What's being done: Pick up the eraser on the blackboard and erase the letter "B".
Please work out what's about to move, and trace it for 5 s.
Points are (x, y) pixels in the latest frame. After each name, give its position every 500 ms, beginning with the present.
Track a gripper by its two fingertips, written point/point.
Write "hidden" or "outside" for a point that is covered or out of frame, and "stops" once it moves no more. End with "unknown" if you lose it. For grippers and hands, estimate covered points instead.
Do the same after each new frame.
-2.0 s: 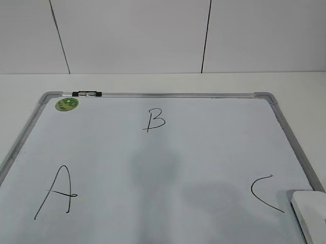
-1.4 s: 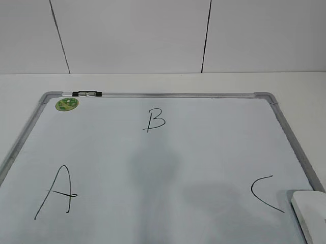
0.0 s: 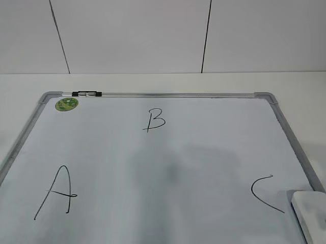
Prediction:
left gripper: outside outside (1, 135)/(0, 135) (13, 147)/(5, 146) (16, 152)/(5, 152) (15, 152)/(8, 152) stops

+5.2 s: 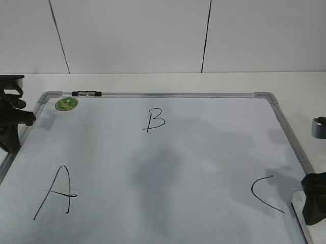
white eraser: (315, 222) (317, 222) (319, 222) (322, 222) (303, 144) (236, 120) (193, 119) (185, 117) (183, 116) (182, 113) (181, 111)
right gripper: (308, 224)/(325, 223) (308, 227)/(325, 225) (309, 230)/(325, 227) (310, 232)/(325, 229) (281, 142)/(319, 138) (215, 118)/(252, 113) (175, 118)/(204, 112) (167, 117)/(195, 109) (165, 115)/(193, 107) (164, 112)/(192, 105) (164, 109)/(192, 103)

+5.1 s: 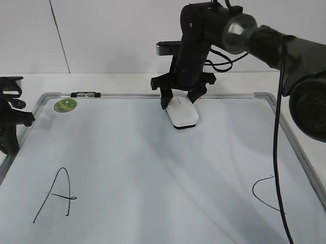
white eraser: (181, 111) (131, 137) (134, 132) (169, 122) (203, 114) (240, 120) (280, 147) (292, 150) (295, 145) (295, 144) (292, 145)
right gripper: (164, 108)/(192, 103) (111, 138)/(141, 125) (115, 132)/(144, 121) (148, 121)/(179, 111) (182, 114)/(214, 104) (217, 118)/(252, 110) (258, 146)/(295, 141) (270, 148)/(307, 144) (274, 143)/(310, 139) stops

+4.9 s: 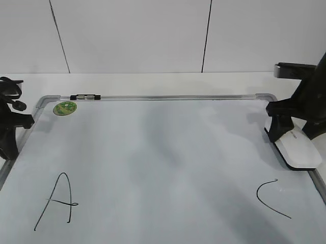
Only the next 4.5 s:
right gripper: (273, 142)/(309, 139) (272, 142)/(306, 143) (276, 117)/(309, 119) outside outside outside outside outside outside outside

